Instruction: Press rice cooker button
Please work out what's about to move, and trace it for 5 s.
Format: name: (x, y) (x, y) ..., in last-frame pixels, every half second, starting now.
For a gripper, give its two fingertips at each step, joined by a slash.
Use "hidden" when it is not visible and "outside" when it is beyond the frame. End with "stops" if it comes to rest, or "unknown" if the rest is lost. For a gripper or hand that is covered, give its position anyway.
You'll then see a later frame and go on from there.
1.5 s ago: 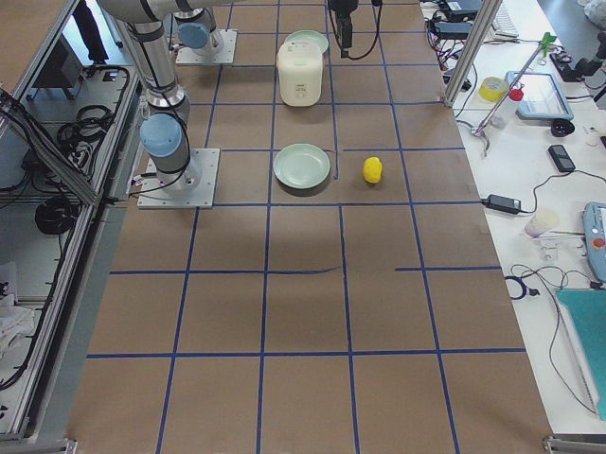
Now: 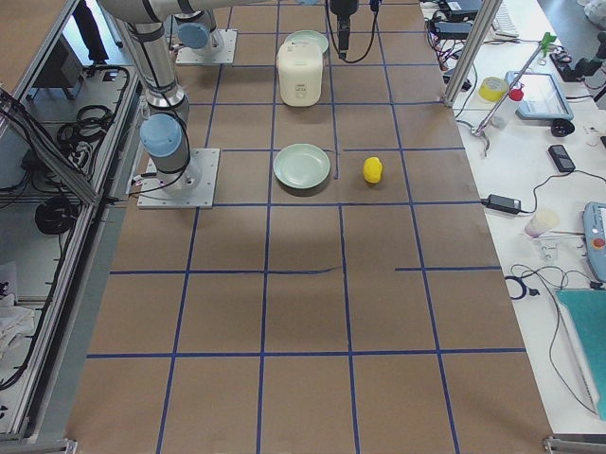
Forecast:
black robot gripper: (343, 59)/(343, 57) (334, 51)/(334, 49) (323, 52)/(323, 50) (310, 55)/(310, 53) (304, 57)/(304, 56) (301, 60)/(301, 58) (300, 63)/(300, 61) (300, 63)/(300, 61) (301, 63)/(301, 61) (303, 63)/(303, 61) (309, 60)/(309, 58)

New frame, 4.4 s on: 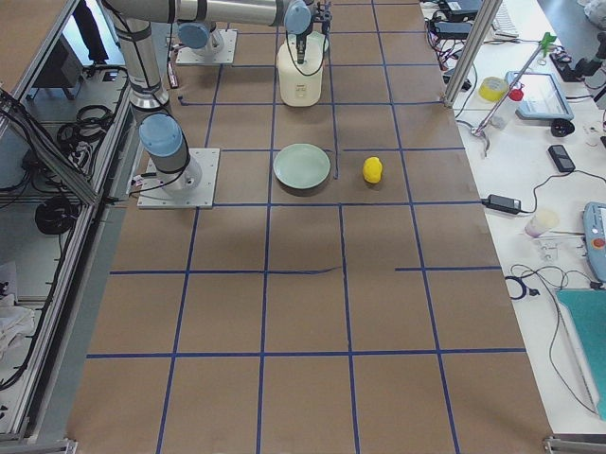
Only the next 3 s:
cream rice cooker lid: (300, 55) (300, 47) (299, 39) (299, 27) stops
black robot gripper: (301, 63)/(301, 61) (307, 61)/(307, 59) (314, 58)/(314, 56) (329, 57)/(329, 55) (339, 57)/(339, 55) (346, 58)/(346, 56) (353, 59)/(353, 57)

